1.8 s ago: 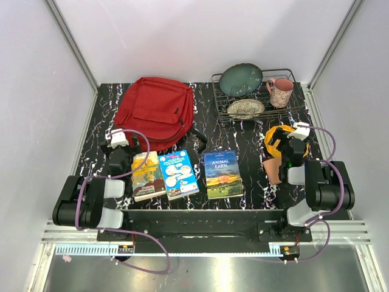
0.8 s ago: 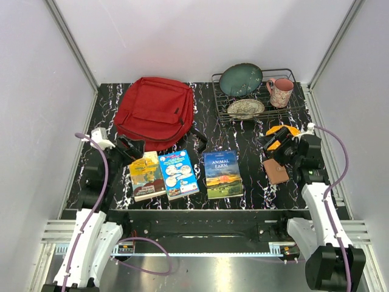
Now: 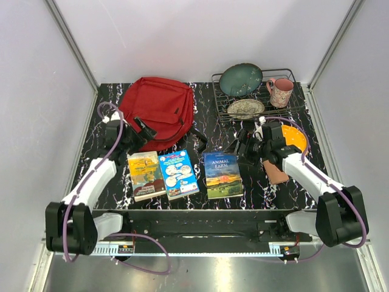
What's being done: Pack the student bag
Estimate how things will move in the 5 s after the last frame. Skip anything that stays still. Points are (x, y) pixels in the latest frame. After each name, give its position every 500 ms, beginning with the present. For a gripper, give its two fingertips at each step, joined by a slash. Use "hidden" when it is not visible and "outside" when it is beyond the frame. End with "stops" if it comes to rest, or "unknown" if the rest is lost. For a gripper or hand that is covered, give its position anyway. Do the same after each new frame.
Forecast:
red backpack: (156, 114) (156, 113) (155, 112) (154, 116) (164, 130) (169, 140) (171, 142) (177, 143) (202, 153) (207, 158) (206, 160)
left gripper: (136, 118)/(157, 133) (139, 129)/(151, 138) (140, 127)/(144, 132) (141, 116)/(141, 119) (150, 130)/(151, 132) (155, 149)/(155, 152) (153, 155)/(153, 158) (152, 153)/(152, 156) (166, 158)/(166, 161) (165, 150)/(172, 157) (180, 149)/(186, 165)
right gripper: (225, 151)/(241, 160) (224, 151)/(240, 160) (223, 150)/(239, 160) (222, 146)/(236, 159) (209, 141)/(221, 157) (196, 140)/(210, 156) (192, 137)/(203, 147) (197, 136)/(199, 139) (225, 161)/(228, 164) (233, 173)/(236, 177) (231, 175)/(234, 178)

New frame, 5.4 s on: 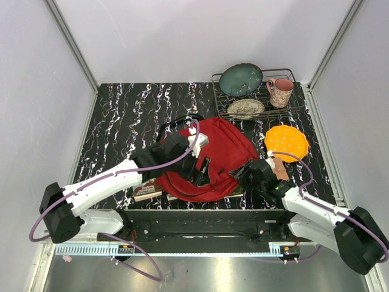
left gripper: (207, 159)/(208, 181) (217, 162)/(215, 185) (222, 165)/(218, 188) (223, 169)/(217, 191) (215, 181)/(212, 189) (203, 181)/(200, 186) (195, 181)/(194, 184) (198, 181)/(196, 184) (202, 180)/(201, 183) (201, 179)/(200, 183) (200, 178)/(198, 182)
right gripper: (230, 173)/(233, 176) (230, 173)/(233, 176) (230, 174)/(234, 177) (231, 175)/(235, 178) (232, 175)/(235, 178) (237, 173)/(240, 176) (238, 171)/(244, 178) (232, 173)/(241, 187) (219, 177)/(228, 192) (211, 176)/(219, 193) (209, 175)/(215, 193)

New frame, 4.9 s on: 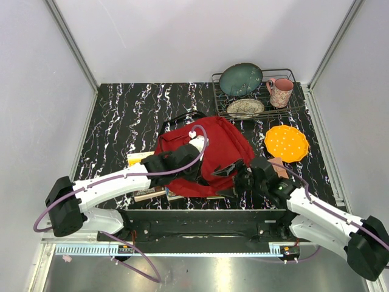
red backpack: (204, 157) (204, 157) (209, 155) (218, 157) (214, 158) (214, 158) (214, 157) (215, 156) (220, 158) (221, 162) (207, 157)
left gripper: (200, 178)/(198, 182) (199, 178)/(198, 181) (197, 177)/(195, 180) (185, 174)/(183, 178) (181, 174)/(179, 177) (181, 173)/(179, 176) (182, 172)/(180, 175) (183, 171)/(181, 174) (184, 169)/(182, 172) (182, 171)/(180, 174) (181, 169)/(180, 172)
right gripper: (211, 174)/(218, 192) (204, 176)/(209, 195) (210, 181)/(212, 186) (221, 175)/(226, 181) (217, 158)/(225, 172) (208, 161)/(217, 173) (198, 166)/(207, 176) (188, 172)/(198, 179) (215, 178)/(218, 182) (235, 180)/(238, 184) (219, 166)/(222, 170)

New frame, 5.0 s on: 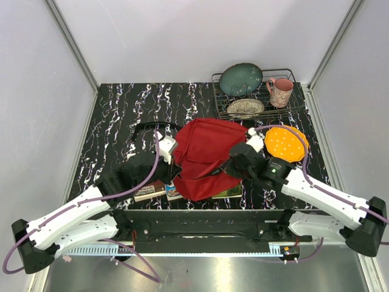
red backpack: (209, 158) (193, 156) (181, 153) (174, 145) (175, 146) (175, 146) (179, 147) (181, 147) (181, 146) (179, 145) (173, 136)
left gripper: (181, 169)/(180, 172) (175, 167)/(174, 170) (172, 167)/(170, 170) (176, 171)/(174, 174) (181, 172)/(179, 175) (181, 172)/(179, 175) (170, 174)/(168, 176) (157, 164)/(157, 169) (152, 142)/(162, 163) (171, 141)/(179, 159) (167, 141)/(177, 158)
right gripper: (221, 167)/(224, 170) (204, 158)/(207, 161) (195, 149)/(199, 152) (199, 143)/(206, 148) (206, 162)/(219, 171) (199, 168)/(205, 171) (206, 170)/(210, 173) (205, 169)/(209, 172) (206, 173)/(210, 175) (201, 172)/(207, 175) (192, 164)/(204, 169)

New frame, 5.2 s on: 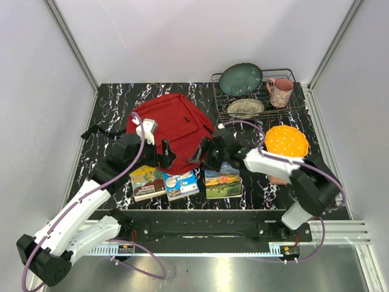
Animal Farm book: (222, 175) (222, 175) (222, 175) (222, 175) (221, 172) (221, 172) (221, 172) (220, 172) (222, 172) (230, 171) (229, 160)
left gripper: (166, 141)/(176, 158) (195, 147)/(202, 168) (208, 156)/(210, 178) (217, 162)/(215, 185) (215, 158)/(214, 181) (216, 158)/(215, 181) (216, 157)/(214, 180) (216, 157)/(213, 180) (217, 159)/(215, 182) (218, 162)/(216, 185) (212, 155)/(208, 170)
right gripper: (189, 161)/(204, 167) (237, 161)/(242, 170) (239, 168)/(244, 179) (238, 173)/(244, 184) (234, 175)/(243, 183) (233, 177)/(240, 182) (233, 178)/(240, 183) (233, 179)/(239, 183) (231, 177)/(236, 182) (232, 173)/(237, 178) (230, 165)/(235, 169)

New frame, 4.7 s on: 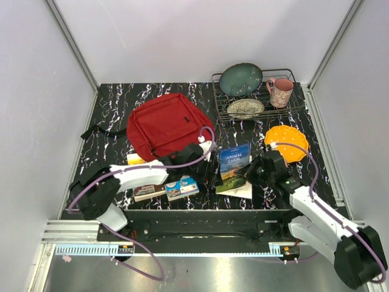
Animal Farm book: (235, 170) (225, 154) (216, 147) (210, 148) (198, 146) (185, 139) (186, 139) (191, 140) (207, 143) (255, 153) (269, 157)
left gripper: (216, 161)/(213, 184) (209, 151)/(204, 161) (208, 143)/(203, 147) (204, 137)/(201, 140) (193, 137)/(190, 140) (181, 131)/(177, 134) (180, 130)/(175, 135) (182, 131)/(171, 138) (188, 132)/(176, 143) (205, 132)/(201, 152) (212, 137)/(206, 157)
right gripper: (235, 172)/(240, 176) (227, 160)/(232, 163) (219, 154)/(224, 157) (214, 154)/(219, 157) (212, 150)/(223, 160) (202, 155)/(211, 166) (196, 149)/(206, 161) (199, 148)/(206, 156) (212, 150)/(217, 155) (254, 160)/(258, 165) (267, 164)/(271, 169)

